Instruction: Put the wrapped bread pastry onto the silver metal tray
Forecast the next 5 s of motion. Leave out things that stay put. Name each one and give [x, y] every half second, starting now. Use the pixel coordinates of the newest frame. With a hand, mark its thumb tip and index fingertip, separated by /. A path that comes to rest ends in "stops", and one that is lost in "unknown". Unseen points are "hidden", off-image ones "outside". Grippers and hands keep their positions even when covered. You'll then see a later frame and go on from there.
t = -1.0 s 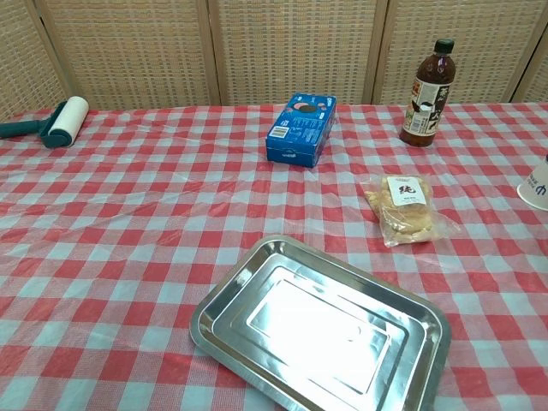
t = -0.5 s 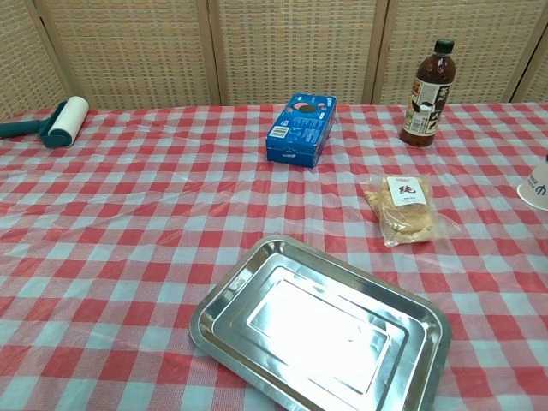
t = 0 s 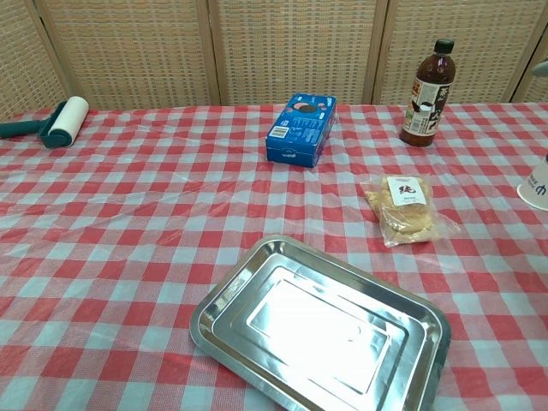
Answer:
wrapped bread pastry: [404, 211] [404, 211] [404, 211] [408, 214] [399, 214] [354, 214] [332, 285] [332, 321] stops
five-fingered robot hand: [546, 178]/[533, 71] [455, 206]/[400, 117] [429, 227]/[381, 153] [420, 227]/[388, 182] [405, 227]/[379, 182] [369, 229]/[332, 172] [357, 287]/[303, 218] [372, 283]/[309, 201] [408, 240]/[343, 142] [541, 223]/[496, 120] outside

